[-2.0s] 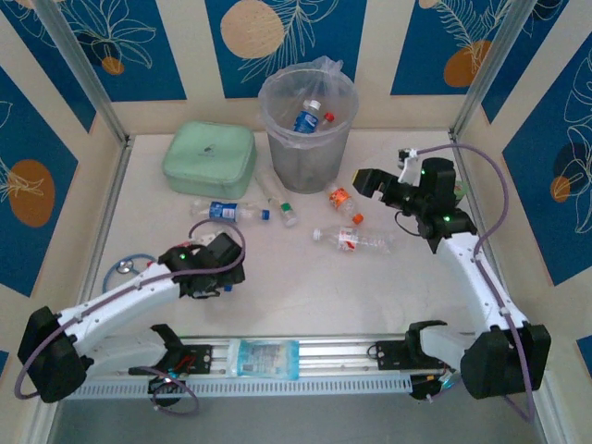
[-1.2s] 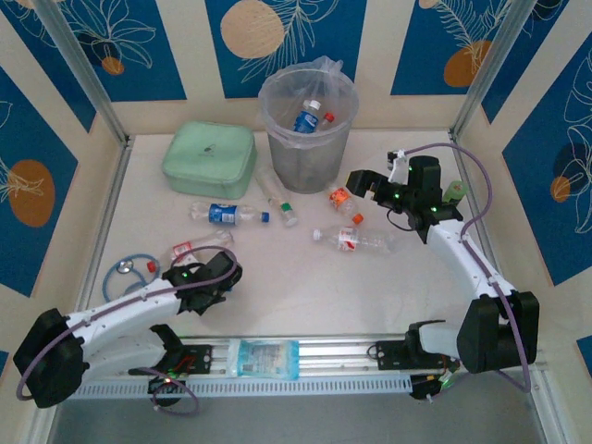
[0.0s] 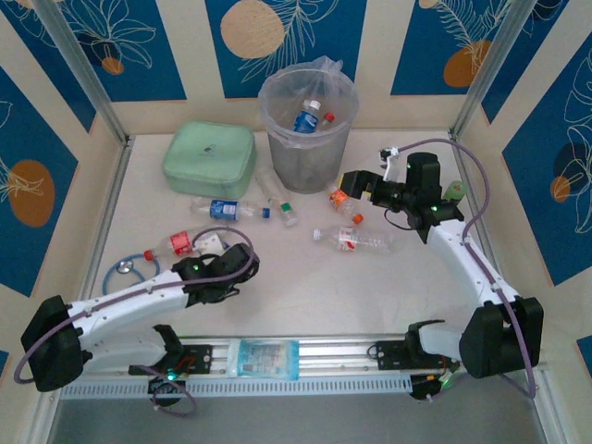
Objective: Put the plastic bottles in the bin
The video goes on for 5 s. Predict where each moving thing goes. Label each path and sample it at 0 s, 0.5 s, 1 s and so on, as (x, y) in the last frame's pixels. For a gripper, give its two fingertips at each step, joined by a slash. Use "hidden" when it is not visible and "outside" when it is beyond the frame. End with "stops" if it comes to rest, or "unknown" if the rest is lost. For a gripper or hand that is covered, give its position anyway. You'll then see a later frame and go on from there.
blue-label Pepsi bottle: (225, 254) (300, 236) (312, 237) (319, 236) (321, 172) (324, 107) (315, 112) (305, 118) (297, 124) (295, 132) (295, 132)
red-label bottle with red cap: (189, 242) (191, 247) (191, 253) (191, 254) (191, 251) (191, 248) (191, 247) (191, 247) (191, 246) (191, 245) hidden
robot's left gripper: (225, 270)/(239, 262) (295, 249)/(308, 253) (304, 250)/(315, 255) (310, 251)/(320, 256) (267, 240)/(299, 247) (208, 257)/(241, 253) (207, 264)/(240, 261) (207, 264)/(240, 260) (208, 265)/(242, 261) (210, 263)/(245, 261) (205, 235)/(242, 233)
robot's right gripper: (340, 181)/(360, 186) (325, 208)/(337, 209) (312, 216)/(326, 218) (315, 214)/(327, 217) (328, 167)/(340, 167) (334, 85)/(348, 80) (298, 80)/(311, 78) (283, 93)/(301, 89) (291, 84)/(318, 78) (346, 102)/(375, 98) (343, 178)/(366, 188)

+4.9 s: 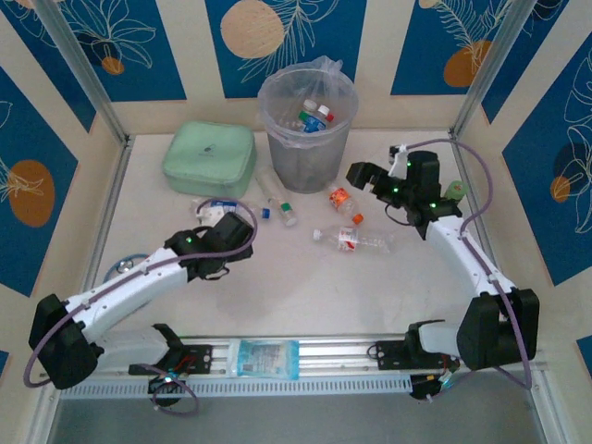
red-label bottle with red cap: hidden (191, 250) (191, 250) (204, 254) (209, 266) (218, 267) (256, 246) (295, 237) (302, 241) (302, 240) (323, 178)
robot's left gripper: (204, 247)/(239, 240) (202, 224)/(232, 242) (181, 234)/(211, 245) (190, 249)/(220, 255) (196, 267)/(224, 269) (211, 278)/(229, 278) (245, 250)/(261, 252) (287, 244)/(299, 250) (296, 249)/(307, 256) (296, 247)/(307, 255) (273, 237)/(299, 252)
robot's right gripper: (349, 171)/(372, 182) (348, 174)/(372, 184) (362, 174)/(386, 184) (363, 173)/(386, 184) (361, 173)/(385, 184) (359, 173)/(382, 183) (355, 177)/(377, 183) (330, 202)/(344, 199) (309, 212)/(323, 211) (313, 208)/(321, 208) (347, 166)/(357, 165)

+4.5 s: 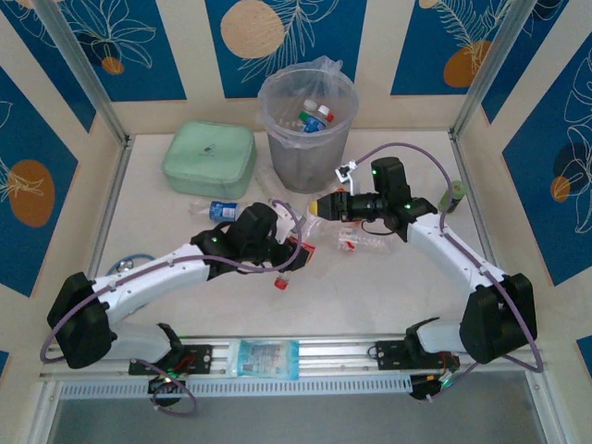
blue-label Pepsi bottle: (295, 132) (295, 132) (295, 132) (295, 132) (295, 132) (293, 136) (287, 145) (285, 150) (282, 156) stops
red-label bottle with red cap: (302, 240) (323, 178) (344, 116) (344, 91) (323, 120) (319, 142) (318, 152) (316, 156) (315, 160) stops
Pepsi bottle with blue cap: (229, 211) (229, 211) (229, 211) (229, 211) (229, 211) (229, 211) (225, 218) (214, 234) (203, 251) (196, 273) (195, 276)
small orange-label bottle: (343, 203) (343, 203) (343, 203) (343, 203) (343, 203) (345, 204) (348, 207) (350, 209) (353, 211) stops
clear bottle with green band: (276, 198) (276, 198) (276, 198) (276, 198) (276, 198) (275, 199) (273, 203) (270, 208) (267, 213) stops
mesh bin with plastic liner: (308, 128) (308, 128) (308, 128) (308, 128) (309, 127) (307, 130) (302, 138) (300, 144) (299, 149) stops
blue-label bottle with white cap: (311, 130) (311, 130) (311, 130) (311, 130) (312, 129) (310, 132) (304, 140) (301, 146) (298, 152) stops
robot's left gripper: (296, 247)/(307, 255) (272, 237)/(299, 252) (250, 241)/(279, 249) (229, 249)/(259, 255) (226, 252)/(257, 257) (232, 253)/(262, 258) (240, 252)/(269, 257) (242, 250)/(271, 255) (221, 254)/(252, 254) (196, 276)/(227, 268) (188, 289)/(219, 273)
robot's right gripper: (313, 208)/(321, 208) (348, 165)/(358, 164) (387, 88)/(402, 87) (356, 61)/(372, 59) (325, 106)/(338, 102) (316, 114)/(327, 108) (312, 129)/(323, 124) (314, 129)/(338, 119) (312, 124)/(324, 118) (311, 131)/(324, 126) (338, 128)/(359, 120)

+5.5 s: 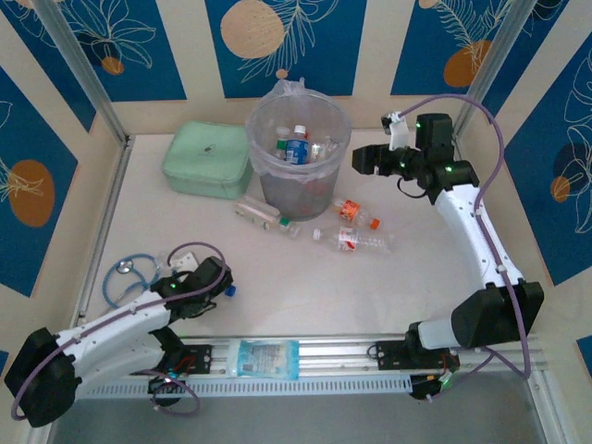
Pepsi bottle with blue cap: (196, 274) (198, 260) (199, 245) (217, 235) (262, 229) (296, 218) (302, 185) (309, 154) (293, 130) (285, 136) (283, 151)
robot's left gripper: (195, 290)/(220, 273) (207, 286)/(224, 274) (196, 281)/(213, 271) (226, 255)/(243, 254) (265, 242)/(281, 251) (291, 248)/(303, 261) (289, 246)/(303, 260) (221, 237)/(254, 238) (213, 261)/(246, 260) (220, 260)/(253, 261) (225, 260)/(257, 261)
robot's right gripper: (353, 156)/(373, 153) (360, 173)/(386, 170) (360, 176)/(387, 174) (337, 180)/(360, 171) (312, 179)/(329, 171) (291, 188)/(307, 179) (294, 182)/(303, 177) (319, 111)/(332, 105) (304, 74)/(319, 67) (276, 109)/(288, 100) (272, 135)/(283, 126)

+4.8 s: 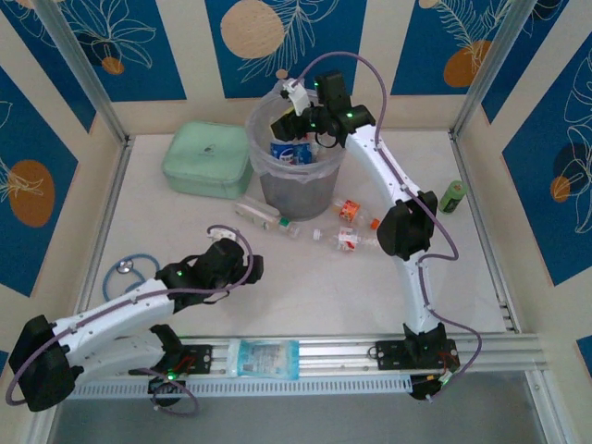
robot's left gripper: (223, 260)/(255, 260) (226, 259)/(258, 260) (226, 259)/(258, 259) (229, 259)/(260, 259) (234, 262)/(263, 259) (240, 257)/(269, 253) stops
robot's right gripper: (272, 129)/(282, 120) (274, 135)/(284, 127) (275, 116)/(299, 99) (308, 111)/(324, 105) (305, 121)/(323, 116) (360, 153)/(382, 149) (374, 212)/(406, 220) (393, 222)/(406, 252) (393, 227)/(397, 258) (385, 228)/(389, 256) (384, 232)/(387, 249)

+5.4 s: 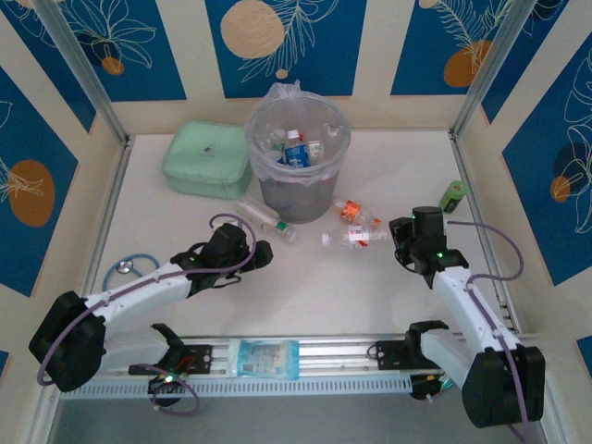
red-label bottle with red cap: (321, 158) (321, 158) (321, 158) (320, 161) (319, 165) (319, 166) (320, 168) (322, 171) stops
clear bottle with white-red label: (364, 236) (399, 185) (365, 111) (313, 94) (296, 112) (299, 121) (303, 128) (310, 140) (316, 145) (320, 144) (322, 144)
robot's left gripper: (238, 259)/(265, 251) (239, 256)/(266, 247) (236, 257)/(263, 248) (227, 257)/(255, 248) (224, 258)/(252, 249) (224, 258)/(252, 249) (223, 260)/(251, 251) (223, 260)/(251, 251) (223, 260)/(251, 252) (225, 259)/(254, 251) (224, 254)/(254, 243)
robot's right gripper: (397, 227)/(400, 239) (428, 181)/(438, 190) (406, 78)/(421, 79) (296, 78)/(306, 70) (292, 102)/(300, 94) (293, 103)/(301, 96) (295, 114)/(302, 106) (302, 129)/(308, 121) (300, 137)/(314, 124) (301, 127)/(330, 106) (382, 159)/(411, 168)

